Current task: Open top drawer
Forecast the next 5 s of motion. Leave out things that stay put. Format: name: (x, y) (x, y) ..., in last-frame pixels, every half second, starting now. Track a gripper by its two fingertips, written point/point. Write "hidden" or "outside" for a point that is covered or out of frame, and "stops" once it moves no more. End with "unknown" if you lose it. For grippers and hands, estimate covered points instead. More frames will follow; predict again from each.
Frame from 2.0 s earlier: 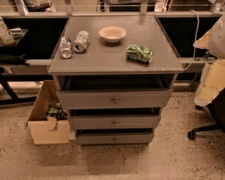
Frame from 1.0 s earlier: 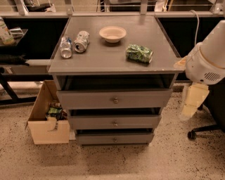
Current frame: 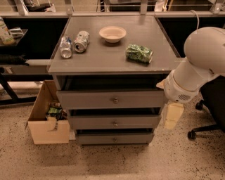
robot gripper: (156, 85)/(167, 129) (151, 87)/(159, 128) (146, 89)/(152, 128) (144, 88)/(149, 124) (142, 86)/(147, 120) (140, 85)/(144, 115) (140, 86)/(140, 110) (140, 89)/(139, 102) (139, 91)/(139, 102) (139, 91)/(140, 105) (138, 89)/(141, 110)

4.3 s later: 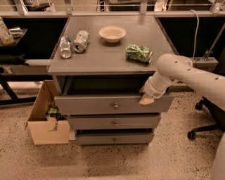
grey top drawer: (115, 95) (115, 95) (115, 95) (115, 95) (115, 95) (115, 96) (115, 97) (115, 99) stops
robot gripper: (139, 92)/(140, 103) (138, 90)/(141, 109) (138, 87)/(142, 114) (137, 86)/(143, 118) (137, 91)/(144, 123) (137, 92)/(143, 123) (137, 96)/(141, 120) (138, 101)/(139, 115) (137, 103)/(138, 114) stops

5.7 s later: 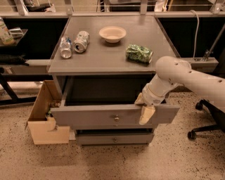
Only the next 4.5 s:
grey top drawer: (115, 101) (115, 101) (115, 101) (115, 101) (115, 102) (115, 103) (115, 104) (115, 106) (116, 109) (116, 109)
robot gripper: (135, 103)/(141, 124) (133, 97)/(145, 130) (131, 100)/(145, 134) (129, 103)/(140, 131) (127, 105)/(134, 127) (125, 107)/(130, 124) (125, 110)/(129, 124) (125, 115)/(129, 124) (126, 120)/(128, 127) (126, 120)/(128, 127)

